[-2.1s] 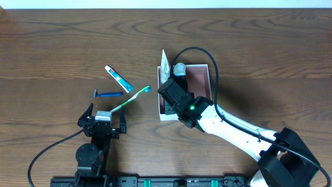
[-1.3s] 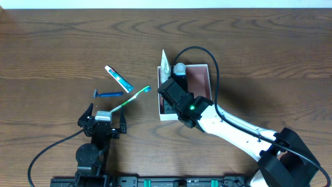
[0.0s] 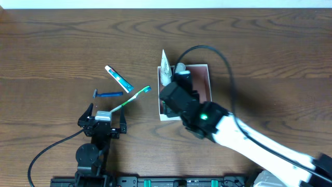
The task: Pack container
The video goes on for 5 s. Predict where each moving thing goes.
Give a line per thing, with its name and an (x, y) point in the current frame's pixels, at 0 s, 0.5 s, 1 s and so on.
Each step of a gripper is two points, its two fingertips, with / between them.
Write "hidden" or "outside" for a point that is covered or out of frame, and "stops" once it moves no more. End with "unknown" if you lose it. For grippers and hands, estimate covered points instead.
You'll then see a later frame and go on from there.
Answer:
robot's left gripper: (93, 105)/(122, 109) (93, 105)/(122, 109) (89, 105)/(118, 108) (93, 105)/(122, 109) (93, 101)/(123, 106) (109, 80)/(136, 86) (112, 76)/(136, 73) (109, 80)/(129, 71) (108, 81)/(127, 71) (104, 75)/(123, 66) (107, 83)/(125, 74)
robot's right gripper: (166, 97)/(185, 95) (238, 74)/(269, 86) (282, 74)/(307, 95) (272, 83)/(296, 101) stops

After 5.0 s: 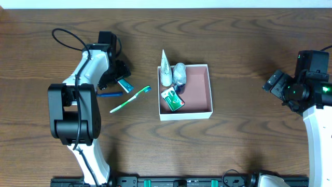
small teal and white toothpaste tube: (119, 79) (119, 81) (119, 82) (117, 83) (116, 83) (131, 70) hidden (197, 92) (196, 95) (195, 96) (194, 97)
robot's left gripper: (107, 83)/(125, 74) (110, 87)/(125, 80) (112, 84)/(123, 79) (115, 82)/(120, 81) (116, 83)/(119, 82) (125, 65)/(128, 64) (184, 74)/(187, 75) (201, 91)/(204, 92) (198, 96)/(200, 96) (196, 96)/(200, 97) (195, 95)/(201, 95)

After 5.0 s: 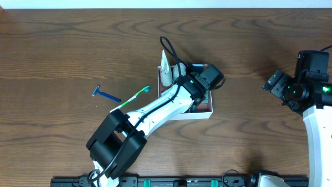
robot's left gripper: (195, 95)/(201, 95) (196, 82)/(204, 84) (121, 79)/(134, 76) (101, 90)/(110, 82) (110, 100)/(118, 93) (109, 99)/(117, 92) (114, 94)/(125, 92) (127, 92)/(138, 95) (129, 97)/(139, 102) (133, 99)/(134, 100) (132, 101)/(133, 101)

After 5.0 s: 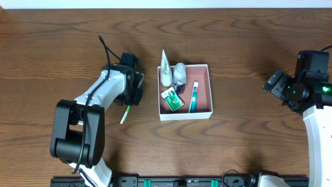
green and white toothbrush: (131, 101) (126, 71) (179, 70) hidden hidden (202, 92) stops
robot's left gripper: (132, 101)/(133, 101) (128, 66)/(129, 66) (187, 77)/(188, 77) (206, 85)/(207, 85) (202, 91)/(203, 91) (199, 92)/(204, 92) (199, 89)/(205, 89) (151, 70)/(159, 70) (99, 83)/(104, 79) (109, 95)/(114, 91) (105, 100)/(114, 92)

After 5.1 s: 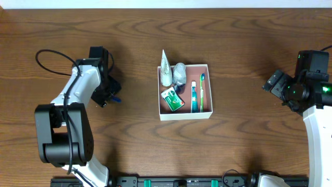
blue disposable razor: (106, 95) (106, 95) (107, 95) (108, 95) hidden hidden hidden hidden (199, 96) stops
robot's left gripper: (105, 101)/(115, 92) (110, 104)/(118, 95) (114, 100)/(115, 100) (114, 91)/(115, 91) (142, 73)/(143, 73) (200, 96)/(201, 97) (203, 100)/(203, 100) (201, 100)/(207, 101) (192, 91)/(200, 94) (99, 108)/(124, 112) (103, 120)/(128, 128)

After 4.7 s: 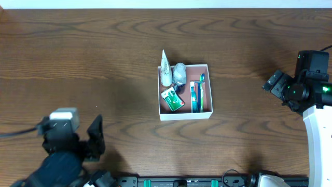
robot's left gripper: (80, 118)/(105, 120) (122, 115)/(146, 124) (136, 112)/(162, 122) (138, 119)/(162, 130) (123, 107)/(149, 111) (105, 105)/(131, 107) (99, 107)/(126, 109) (92, 106)/(121, 108) stops
robot's right gripper: (271, 84)/(295, 102) (271, 84)/(295, 102) (271, 84)/(295, 102) (271, 84)/(295, 102) (271, 84)/(295, 102) (271, 84)/(295, 102) (271, 84)/(295, 102) (271, 84)/(295, 102) (271, 84)/(295, 102) (271, 84)/(295, 102) (280, 88)/(304, 108)

